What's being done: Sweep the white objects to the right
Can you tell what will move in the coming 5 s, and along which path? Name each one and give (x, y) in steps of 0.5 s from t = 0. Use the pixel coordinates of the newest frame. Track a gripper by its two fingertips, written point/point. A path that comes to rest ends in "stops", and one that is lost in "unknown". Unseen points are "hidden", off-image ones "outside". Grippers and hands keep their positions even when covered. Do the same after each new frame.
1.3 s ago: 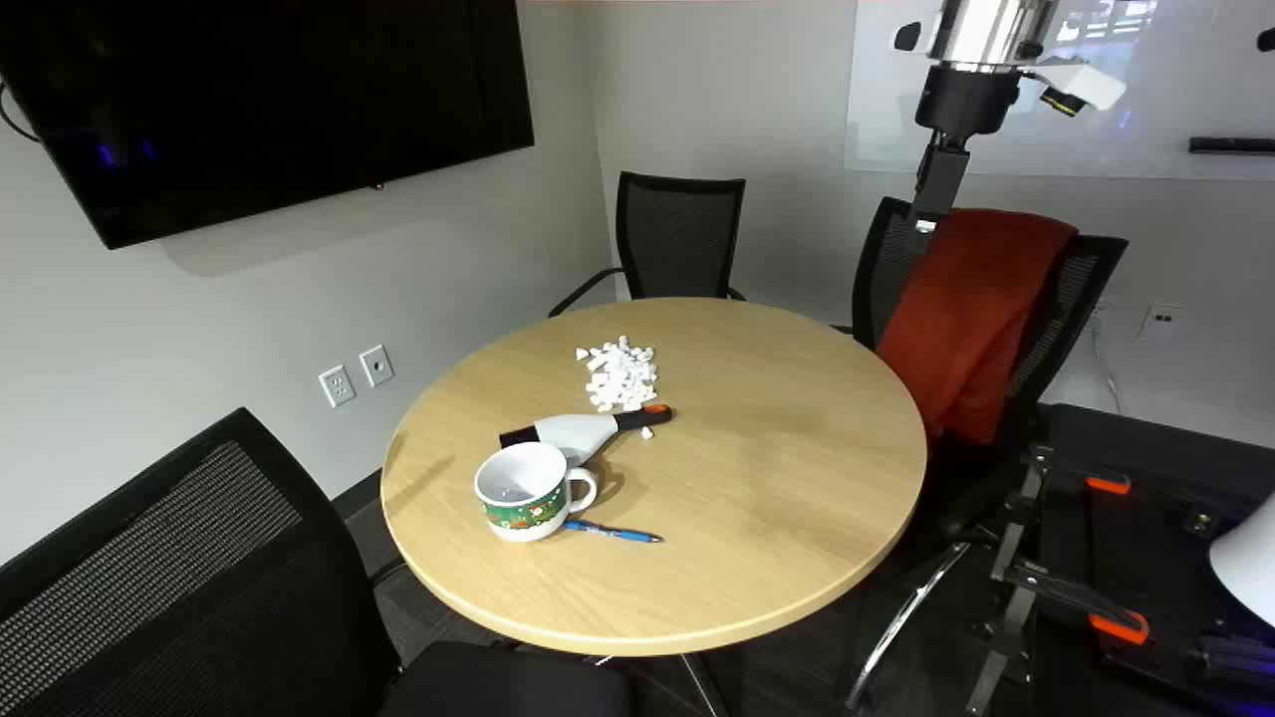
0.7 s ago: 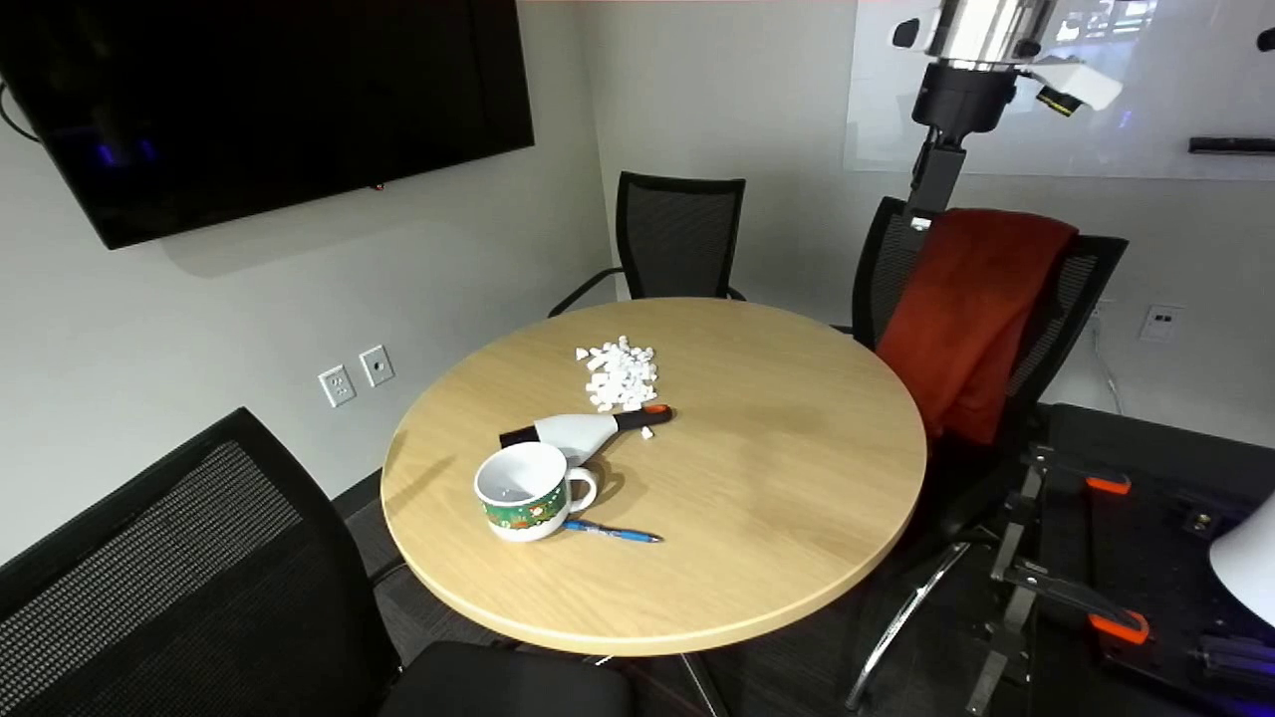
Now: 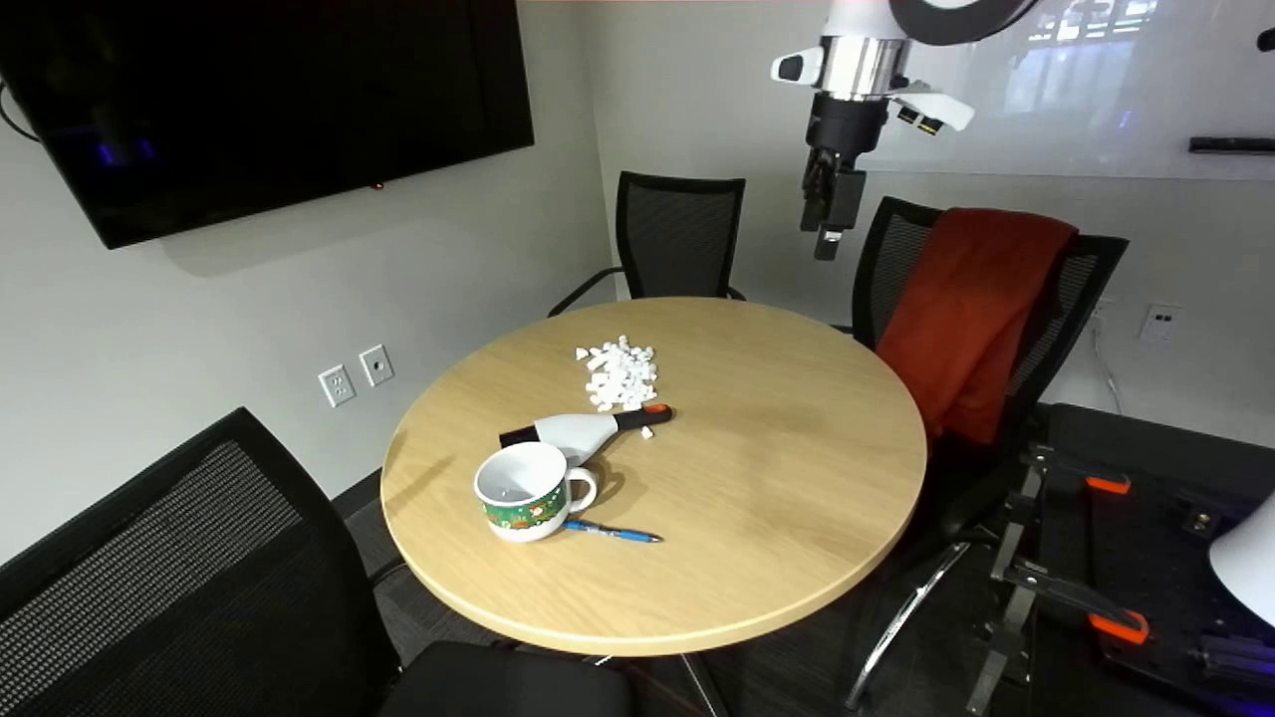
gripper: (808, 230)/(823, 257) (802, 234)/(817, 261) (750, 275)/(763, 303) (695, 322)/(706, 348) (685, 327)/(696, 353) (653, 366)/(663, 397) (638, 381)/(648, 413) (624, 388)/(632, 420) (622, 396)/(630, 427) (621, 405)/(629, 434) (617, 418)/(620, 431)

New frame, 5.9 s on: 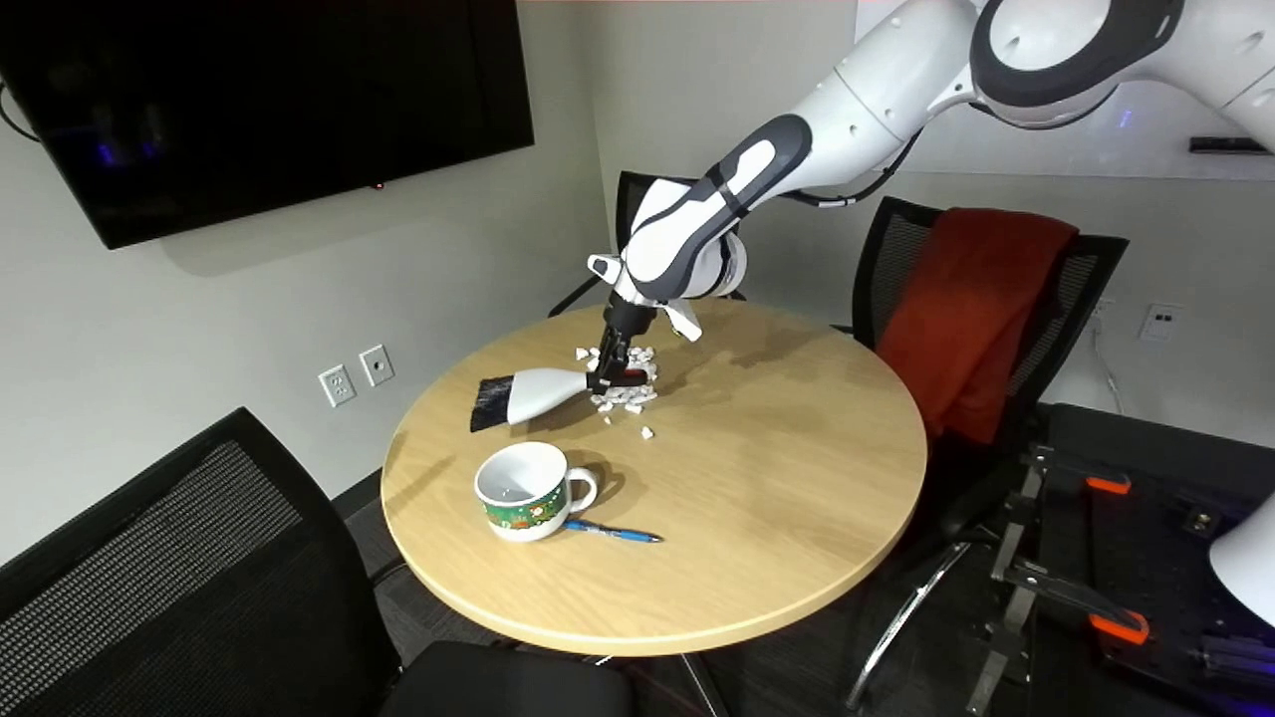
white hand brush with black and orange handle: (552, 392) (569, 342) (580, 331) (589, 337) (600, 341) (610, 350) (624, 355) (640, 358) (667, 364) (634, 309) (627, 312)
pile of small white pieces: (620, 376) (620, 376) (620, 376) (620, 376) (620, 377) (621, 380) (625, 383) (629, 388) (643, 398) stops
gripper: (598, 381)/(599, 392) (612, 340)/(606, 350) (620, 329)/(612, 338) (631, 339)/(621, 346) (640, 337)/(628, 343) (648, 345)/(636, 351) (652, 351)/(639, 358) (677, 350)/(664, 357) (705, 349)/(692, 356) (670, 303)/(656, 310) (670, 297)/(656, 303)

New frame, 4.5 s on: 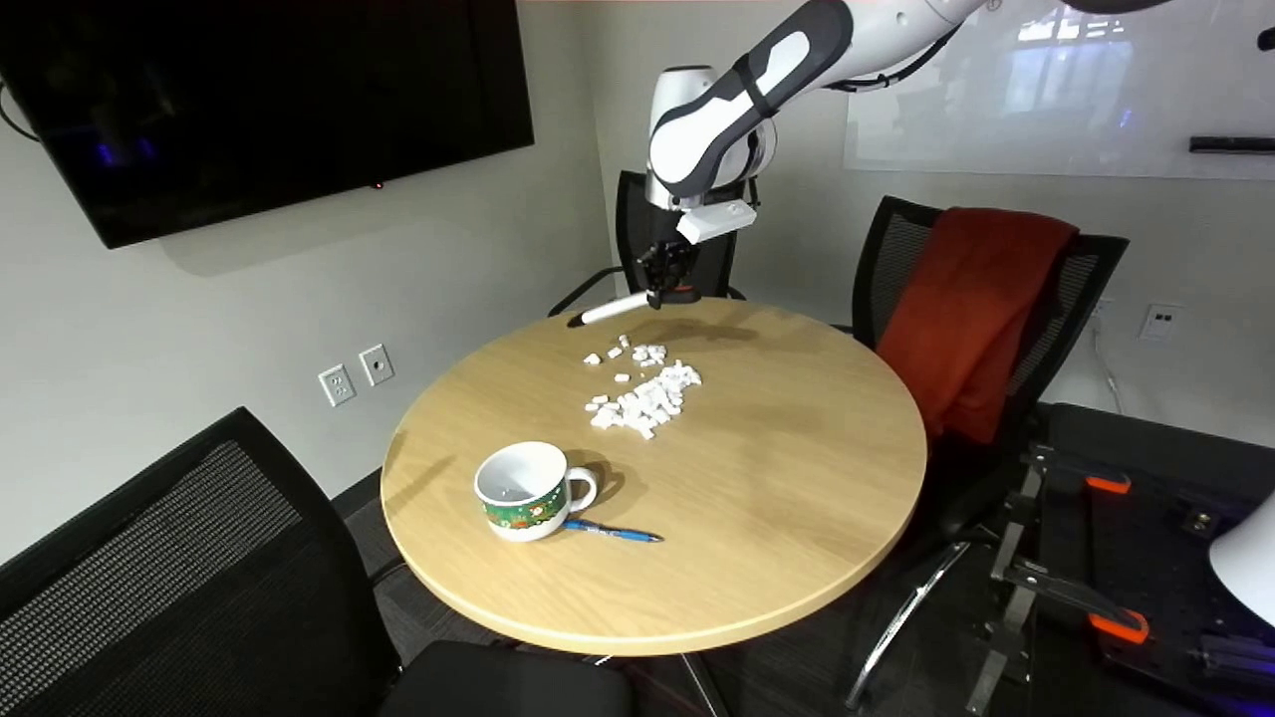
white hand brush with black and orange handle: (632, 305) (627, 312) (622, 320) (622, 329) (626, 339) (641, 344) (657, 350) (683, 359) (665, 331) (667, 304) (679, 309)
gripper: (669, 301)/(655, 307) (669, 298)/(656, 304) (656, 313)/(643, 319) (653, 325)/(640, 331) (658, 334)/(645, 339) (661, 334)/(648, 340) (684, 333)/(670, 340) (722, 342)/(709, 351) (705, 318)/(692, 326) (692, 285)/(676, 291) (712, 303)/(695, 308)

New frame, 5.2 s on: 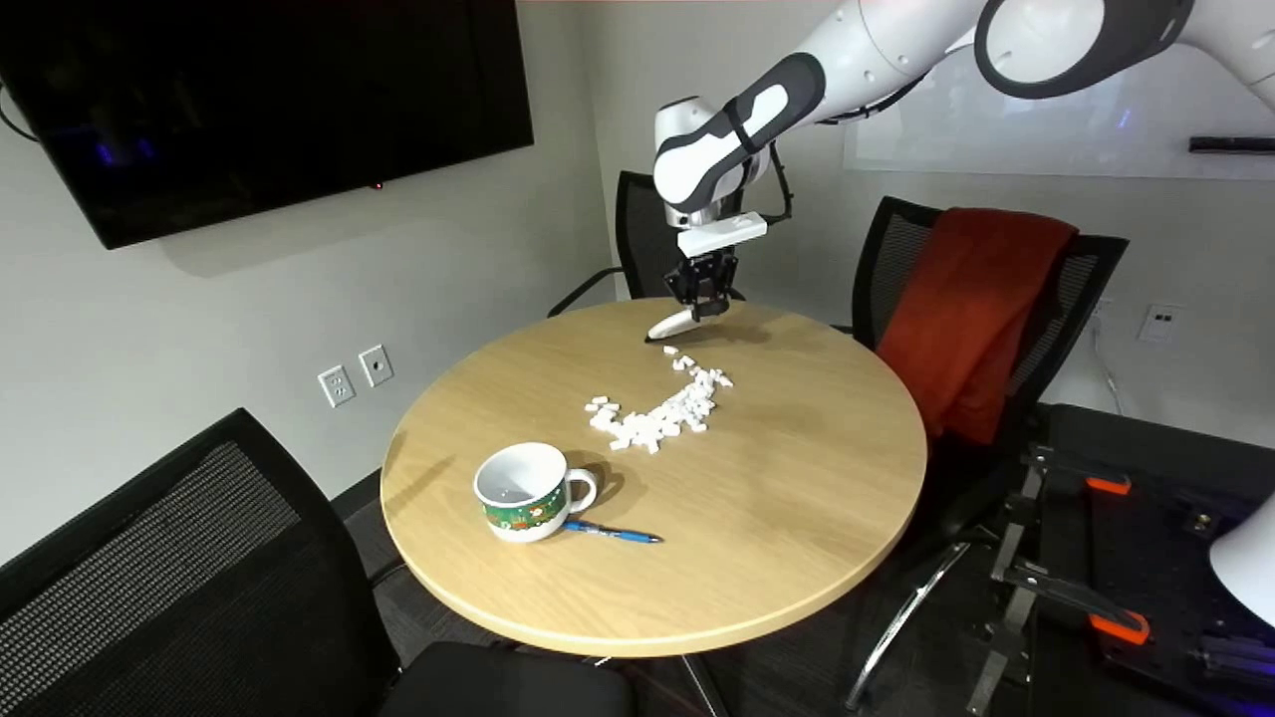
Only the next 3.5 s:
white hand brush with black and orange handle: (683, 321) (683, 351) (689, 333) (693, 290) (706, 310) (716, 329) (718, 336) (719, 341)
gripper: (713, 313)/(697, 319) (717, 341)/(700, 348) (725, 320)/(708, 326) (724, 286)/(707, 288) (740, 303)/(726, 306) (756, 337)/(743, 342) (763, 341)/(743, 351) (738, 322)/(710, 335)

